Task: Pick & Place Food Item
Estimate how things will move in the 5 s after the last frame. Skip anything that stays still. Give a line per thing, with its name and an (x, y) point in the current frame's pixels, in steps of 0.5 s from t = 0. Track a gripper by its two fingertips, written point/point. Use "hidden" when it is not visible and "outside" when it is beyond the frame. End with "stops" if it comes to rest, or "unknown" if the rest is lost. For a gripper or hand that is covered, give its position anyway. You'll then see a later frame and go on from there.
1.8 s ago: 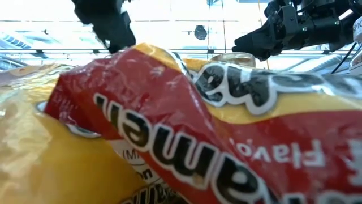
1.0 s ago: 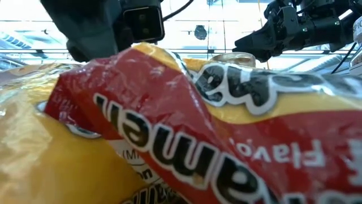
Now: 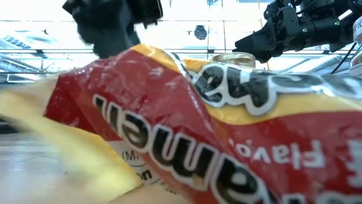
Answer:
yellow ramen packet: (90, 131) (125, 74) hidden hidden hidden hidden hidden hidden hidden hidden hidden
robot's left gripper: (142, 84)/(141, 84) (148, 31)/(148, 31) (156, 76)/(156, 76) (158, 79)/(158, 79) (161, 89)/(161, 90) (159, 104)/(159, 104) (161, 99)/(165, 101) (174, 67)/(177, 50) (198, 49)/(186, 18) (209, 111)/(195, 84) (211, 118)/(201, 96)
robot's right gripper: (232, 39)/(231, 44) (232, 40)/(231, 45) (232, 43)/(232, 47) (232, 44)/(232, 49) (232, 44)/(232, 48) (232, 44)/(232, 48) (232, 44)/(232, 48) (232, 44)/(232, 48) (232, 42)/(232, 46) (233, 44)/(232, 49) (235, 49)/(234, 55)

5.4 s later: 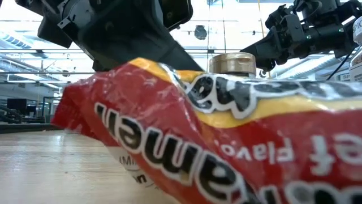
red beef ramen packet: (224, 137) (222, 143) (158, 42) (129, 32) (124, 59) (121, 70) (118, 82) (120, 86) (123, 90) (123, 95) (123, 101)
robot's left gripper: (207, 123)/(199, 113) (196, 127)/(195, 127) (160, 13)/(160, 13) (142, 20)/(142, 20) (144, 69)/(144, 69) (138, 85)/(139, 85) (130, 73)/(131, 73) (131, 67)/(131, 67) (148, 79)/(148, 79) (151, 110)/(151, 110) (150, 99)/(157, 98)
robot's right gripper: (235, 47)/(234, 53) (234, 43)/(234, 49) (233, 37)/(233, 44) stops

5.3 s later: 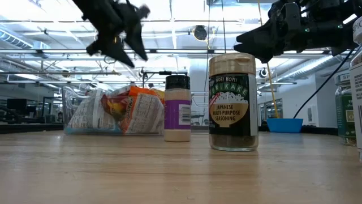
green-label spice jar: (350, 108) (349, 108) (349, 108) (337, 104) (279, 85) (221, 66) (203, 95) (201, 111) (200, 120) hidden hidden
robot's left gripper: (148, 75)/(159, 69) (154, 63)/(165, 54) (160, 74)/(171, 67) (161, 72)/(173, 65) (161, 55)/(170, 46) (160, 56)/(169, 50) (157, 62)/(165, 58) (157, 62)/(165, 58) (157, 63)/(166, 58) (157, 63)/(166, 58) (175, 57)/(179, 45)
robot's right gripper: (233, 33)/(233, 40) (270, 10)/(254, 25) (346, 59)/(326, 72) (344, 70)/(328, 79) (291, 28)/(286, 40) (218, 32)/(221, 38) (207, 78)/(210, 79) (205, 96)/(208, 96) (204, 94)/(211, 95) (213, 50)/(218, 54) (225, 27)/(224, 35)

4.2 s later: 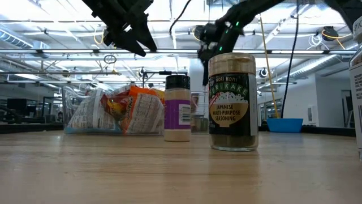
purple-label spice bottle: (178, 108) (178, 108) (178, 108) (179, 108) (180, 108) (179, 108) (179, 108) (179, 108) (200, 41) (204, 87) (194, 107)
robot's left gripper: (157, 63)/(166, 58) (158, 63)/(166, 58) (187, 62)/(187, 52) (192, 86)/(195, 82) (195, 69)/(197, 62) (192, 68)/(195, 59) (188, 91)/(193, 86) (191, 94)/(194, 92) (201, 37)/(205, 32) (212, 75)/(217, 74) (198, 101)/(204, 101)
robot's right gripper: (208, 82)/(215, 83) (215, 35)/(218, 40) (230, 21)/(228, 30) stops

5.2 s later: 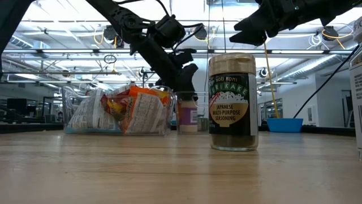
orange spice bottle: hidden hidden hidden hidden hidden hidden hidden (209, 61) (206, 99) (206, 114) (205, 115)
robot's left gripper: (196, 102)/(202, 102) (193, 98)/(203, 97) (194, 79)/(201, 76) (196, 79)/(203, 74) (197, 78)/(206, 71) (197, 78)/(206, 71) (201, 72)/(208, 60) (185, 26)/(188, 14) (180, 34)/(184, 24) stops
robot's right gripper: (232, 23)/(230, 32) (235, 29)/(232, 38) (271, 0)/(250, 22) outside/(332, 10) outside/(352, 46) outside/(354, 50) outside (213, 24)/(213, 29) (206, 84)/(208, 85) (202, 99)/(204, 99) (208, 91)/(212, 89)

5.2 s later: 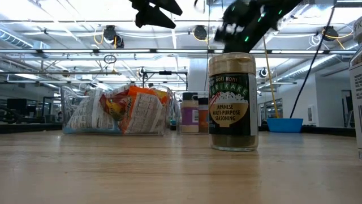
white-label spice jar: (361, 91) (361, 91) (361, 91) (336, 73) (292, 43) (249, 14) (217, 54) (207, 98) (206, 111) stops
robot's left gripper: (182, 36)/(186, 26) (202, 50)/(204, 39) (205, 57)/(208, 46) (211, 48)/(215, 35) (211, 49)/(215, 35) (208, 44)/(212, 29) (169, 14)/outside (165, 27)/(166, 18) (167, 32)/(168, 25) (171, 25)/(173, 16) (179, 4)/outside
robot's right gripper: (215, 72)/(217, 71) (251, 12)/(236, 25) outside outside/(280, 45) (332, 22)/(287, 41) outside (219, 27)/(219, 33) (207, 82)/(209, 84) (204, 93)/(207, 96) (227, 38)/(229, 48) (261, 1)/(261, 20)

